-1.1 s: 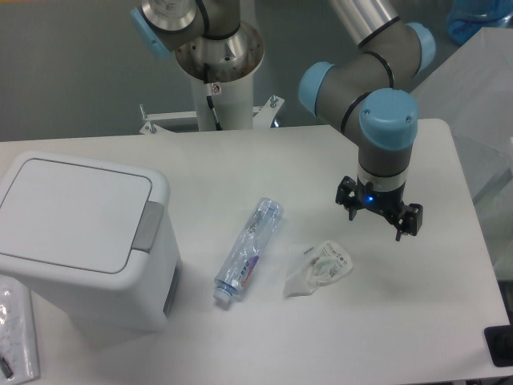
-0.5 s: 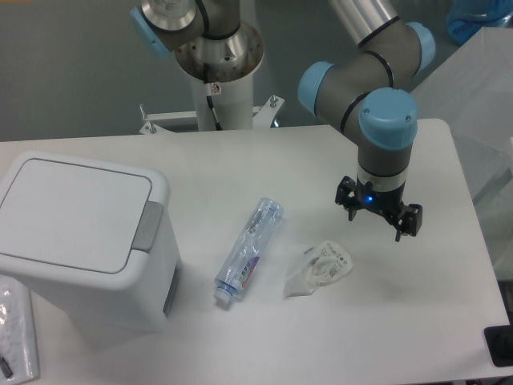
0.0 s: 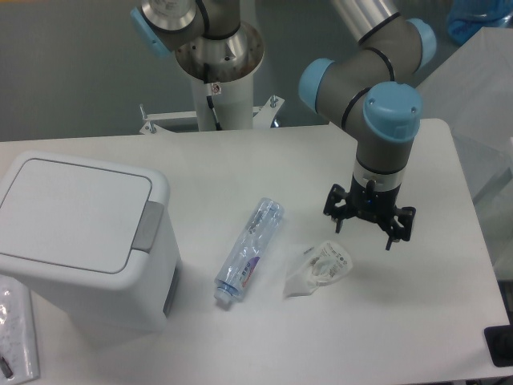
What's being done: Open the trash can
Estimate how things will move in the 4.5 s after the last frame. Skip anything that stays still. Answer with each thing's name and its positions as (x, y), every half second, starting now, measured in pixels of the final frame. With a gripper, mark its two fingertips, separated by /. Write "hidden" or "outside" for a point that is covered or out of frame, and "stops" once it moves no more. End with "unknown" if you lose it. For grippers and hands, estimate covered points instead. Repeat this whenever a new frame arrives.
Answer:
white trash can lid: (72, 214) (72, 214) (72, 214) (72, 214) (72, 214) (72, 214) (55, 205) (32, 192) (14, 183) (14, 183)
gripper: (388, 244)/(343, 228) (358, 265)/(307, 253) (315, 265)/(259, 250) (251, 259)/(192, 239) (218, 256)/(159, 235) (214, 256)/(156, 235) (213, 257)/(156, 237) (215, 256)/(157, 235) (313, 247)/(255, 236) (378, 255)/(326, 245)

